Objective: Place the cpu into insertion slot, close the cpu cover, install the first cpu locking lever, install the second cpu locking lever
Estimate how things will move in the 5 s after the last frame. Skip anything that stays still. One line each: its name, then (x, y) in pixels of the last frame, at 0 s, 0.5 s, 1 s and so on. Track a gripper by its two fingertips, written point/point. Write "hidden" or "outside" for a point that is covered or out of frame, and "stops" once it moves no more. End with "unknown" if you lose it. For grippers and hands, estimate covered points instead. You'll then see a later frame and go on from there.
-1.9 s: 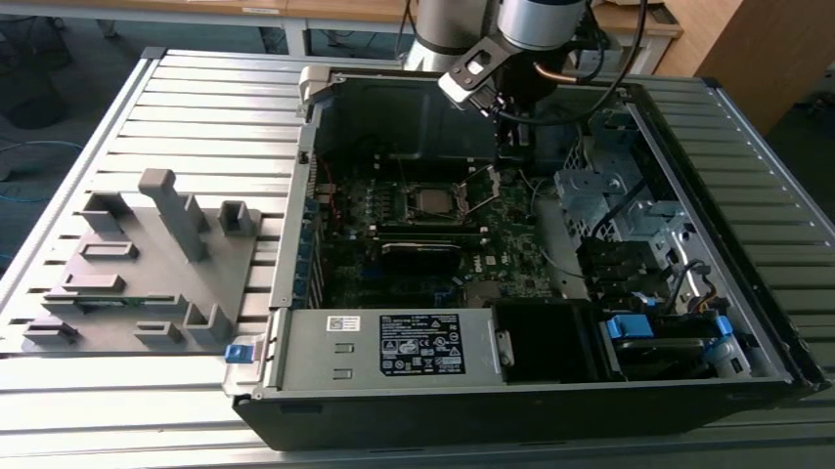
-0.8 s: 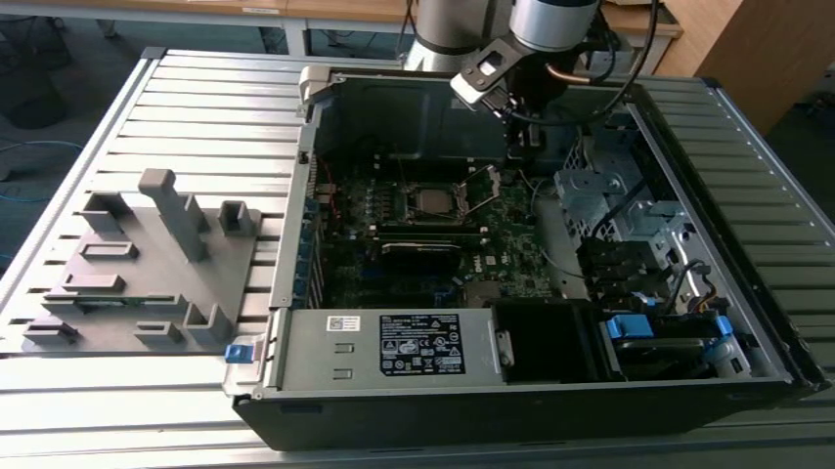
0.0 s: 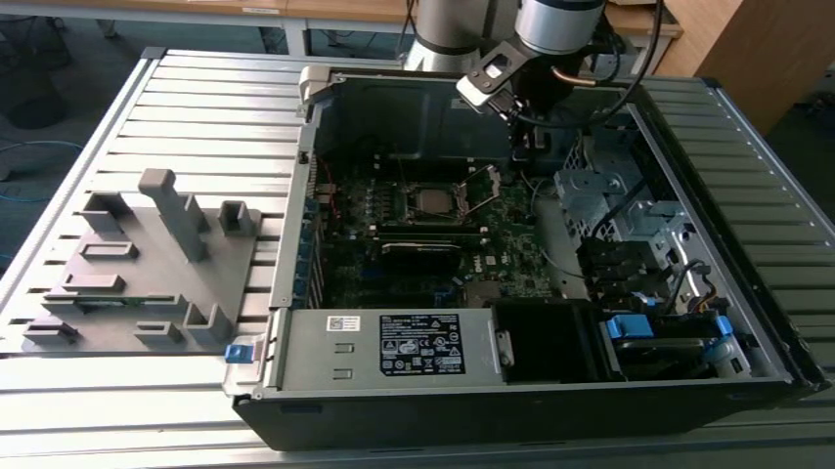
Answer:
metal CPU socket cover: (479, 190) (479, 190) (479, 190) (479, 190) (479, 190) (479, 190) (479, 190) (475, 190) (468, 189) (461, 188) (454, 187)
gripper: (513, 166)/(513, 166) (513, 169)/(513, 169) (513, 173)/(513, 173) (512, 176)/(512, 176) (511, 180)/(511, 179) (510, 181)/(510, 181) (509, 181)/(509, 181) (506, 179)/(506, 179) (498, 179)/(498, 178) (487, 178)/(487, 178) (476, 178)/(476, 178)

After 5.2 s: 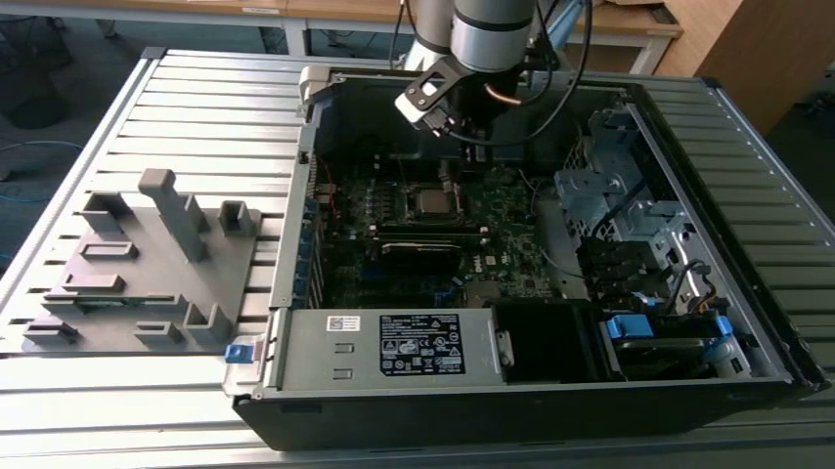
metal CPU socket cover: (451, 186) (439, 197) stops
gripper: (472, 178)/(472, 178) (463, 178)/(463, 178) (461, 178)/(461, 178) (461, 178)/(461, 178) (459, 178)/(459, 178) (459, 179)/(459, 179) (458, 179)/(458, 179) (453, 179)/(453, 179) stops

